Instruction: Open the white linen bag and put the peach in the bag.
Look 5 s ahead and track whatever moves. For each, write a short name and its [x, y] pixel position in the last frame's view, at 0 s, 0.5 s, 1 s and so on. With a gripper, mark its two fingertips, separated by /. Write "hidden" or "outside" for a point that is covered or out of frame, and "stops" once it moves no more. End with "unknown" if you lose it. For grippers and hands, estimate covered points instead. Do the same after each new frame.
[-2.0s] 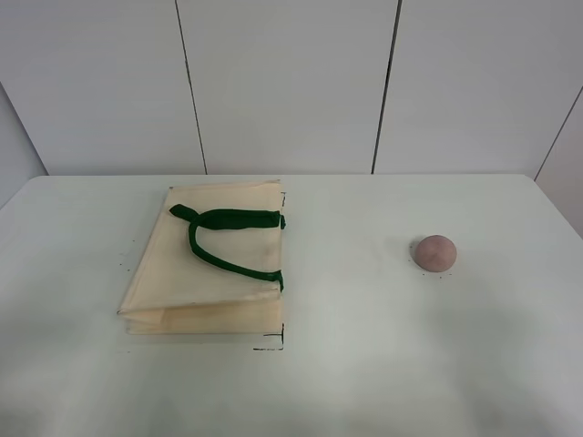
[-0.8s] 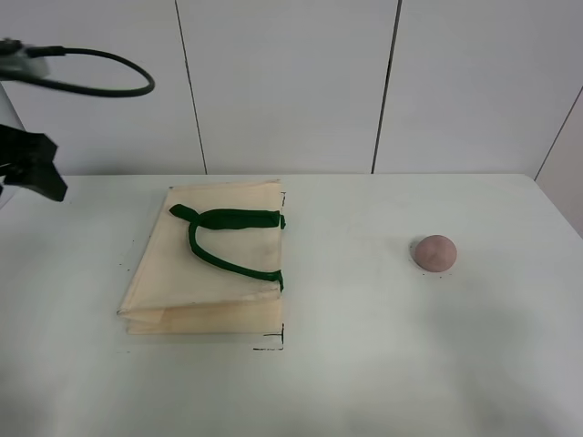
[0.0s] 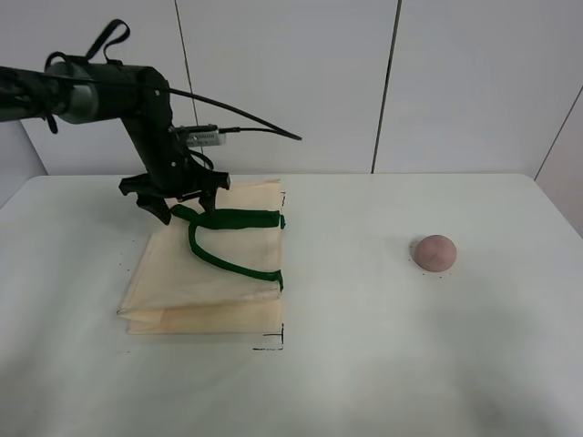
linen bag with green handles: [209, 259] [209, 259] [209, 259] [208, 255] [202, 239] [200, 231] [200, 230] [200, 230] [200, 230] [200, 230] [205, 226]
pink peach: [435, 253] [435, 253] [435, 253] [435, 253] [435, 253] [435, 253] [435, 253] [435, 253] [435, 251] [407, 215] [299, 161]
left gripper: [168, 224]/[210, 215] [176, 244]/[217, 242] [195, 254]/[205, 253] [187, 173]/[194, 172] [171, 100]/[178, 100] [163, 75]/[170, 76] [164, 73]/[171, 74] [164, 73]/[171, 74] [165, 73]/[172, 74] [164, 71]/[171, 72] [159, 62]/[166, 63]
right gripper: outside outside outside outside outside [503, 254]/[545, 263] [437, 227]/[496, 220] [410, 246]/[461, 239] [410, 258]/[454, 251] [398, 215]/[406, 211] [289, 163]/[298, 158]

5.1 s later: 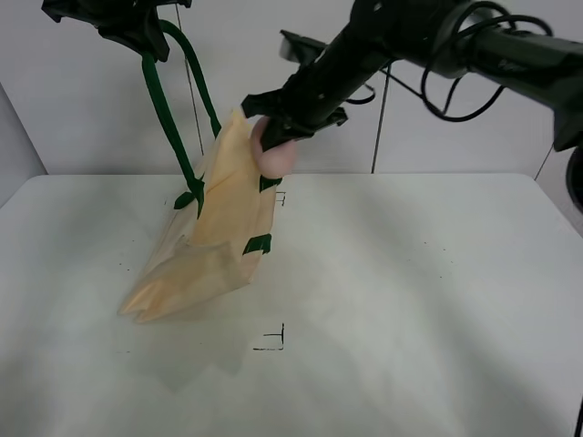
linen bag with green handles: [206, 225] [207, 227] [211, 230] [211, 228] [211, 228] [211, 228] [211, 228] [212, 229] [214, 234] [217, 250] [218, 255]
pink peach: [273, 147] [243, 205] [221, 236] [204, 229] [204, 229] [204, 229] [204, 229] [205, 229] [207, 230] hidden hidden
left gripper: [158, 60]/[165, 61] [158, 60]/[165, 61] [158, 60]/[165, 61] [158, 60]/[165, 61] [158, 60]/[165, 61] [158, 60]/[165, 61] [158, 60]/[165, 61] [158, 63]/[165, 64] [162, 81]/[170, 83] [180, 162]/[193, 162] [155, 191]/[197, 190]
right gripper: [263, 150]/[271, 146] [230, 200]/[248, 195] [211, 212]/[260, 203] [320, 208]/[371, 195] [407, 187]/[460, 183] [453, 189]/[517, 185] [537, 278]/[577, 273] outside outside outside outside

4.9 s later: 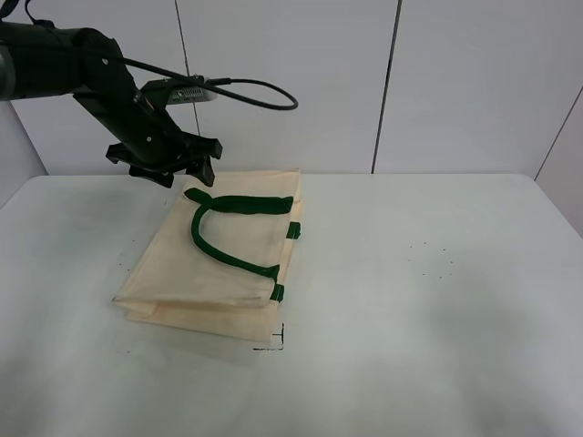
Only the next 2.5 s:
left gripper: [169, 188]/[210, 187] [79, 208]/[126, 208] [32, 260]/[71, 258] [0, 304]/[29, 301] outside outside

